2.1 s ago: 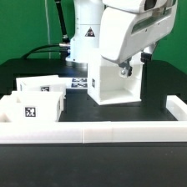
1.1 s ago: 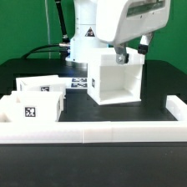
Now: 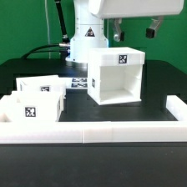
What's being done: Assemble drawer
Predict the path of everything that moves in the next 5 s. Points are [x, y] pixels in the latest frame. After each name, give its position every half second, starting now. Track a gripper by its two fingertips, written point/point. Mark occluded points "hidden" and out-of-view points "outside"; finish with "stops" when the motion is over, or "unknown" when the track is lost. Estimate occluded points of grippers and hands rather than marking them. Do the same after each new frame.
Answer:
white drawer housing: [115, 75] [115, 75] [115, 75] [115, 75] [115, 75] [115, 76] [117, 77] [122, 83] [129, 89] [135, 93] [136, 91]
gripper: [123, 38]/[148, 36] [123, 38]/[148, 36] [128, 43]/[150, 42] [123, 55]/[145, 53] [128, 57]/[139, 56] [133, 57]/[134, 57] [133, 57]/[134, 57] [142, 63]/[144, 63] [147, 67]/[149, 67] [159, 71]/[160, 71] [161, 71]/[163, 71]

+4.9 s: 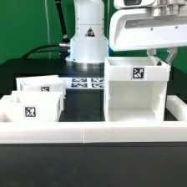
white drawer housing: [136, 92] [137, 88] [141, 87] [144, 87] [148, 86] [153, 88] [159, 92] [162, 95] stops
gripper: [161, 71]/[162, 71] [164, 71]/[166, 71] [162, 69]/[164, 69] [159, 71]/[161, 71] [159, 71]/[160, 71] [160, 73]/[160, 74] [166, 76]/[166, 76] [170, 80]/[171, 80] [168, 79]/[173, 81] [146, 59]/[169, 59] [140, 54]/[167, 52]

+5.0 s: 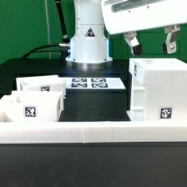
gripper: [140, 54]/[167, 52] [119, 55]/[153, 51] [96, 58]/[130, 52] [63, 71]/[95, 68] [56, 78]/[88, 76] [48, 85]/[80, 83] [44, 101]/[75, 100] [43, 110]/[74, 110] [49, 110]/[67, 110] [58, 110]/[60, 110] [59, 107]/[61, 107]

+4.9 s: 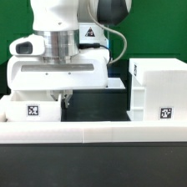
white drawer with knob: [35, 105] [38, 100] [49, 101] [57, 103] [63, 105] [74, 107] [86, 110] [97, 112] [101, 112] [108, 113] [109, 114]
gripper: [58, 110]/[60, 110] [61, 101]/[63, 101] [67, 101]/[69, 101] [68, 102]/[70, 101] [67, 102]/[68, 102] [69, 103]/[70, 102] [84, 106]/[84, 105] [86, 107]/[86, 106] [95, 107]/[95, 106] [96, 108]/[96, 107] [96, 109]/[96, 108]

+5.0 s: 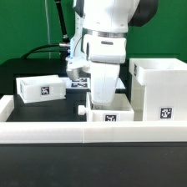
white drawer with knob: [109, 114] [114, 114] [113, 113] [113, 113] [112, 113] [113, 112] [113, 111] [116, 111] [116, 112] [121, 112] [123, 113]
gripper: [96, 109]/[96, 108] [101, 109]/[100, 108] [100, 110]/[100, 109] [100, 110]/[100, 110] [100, 111]/[99, 110] [101, 109]/[101, 108] [102, 108]/[102, 108] [104, 108]/[104, 108] [103, 108]/[103, 108] [106, 109]/[106, 108] [111, 109]/[110, 108]

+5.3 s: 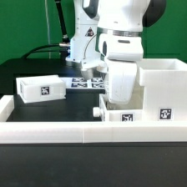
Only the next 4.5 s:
white drawer with knob: [124, 114] [124, 114] [124, 114] [124, 114] [124, 114] [124, 114] [125, 114] [128, 113] [143, 113] [154, 113]
gripper: [110, 109]/[109, 108] [111, 104]/[109, 94] [97, 94]/[96, 85] [88, 100]/[87, 89] [64, 113]/[64, 100] [85, 119]/[82, 106] [91, 120]/[88, 107] [102, 121]/[97, 107] [119, 122]/[113, 108] [132, 121]/[125, 107]

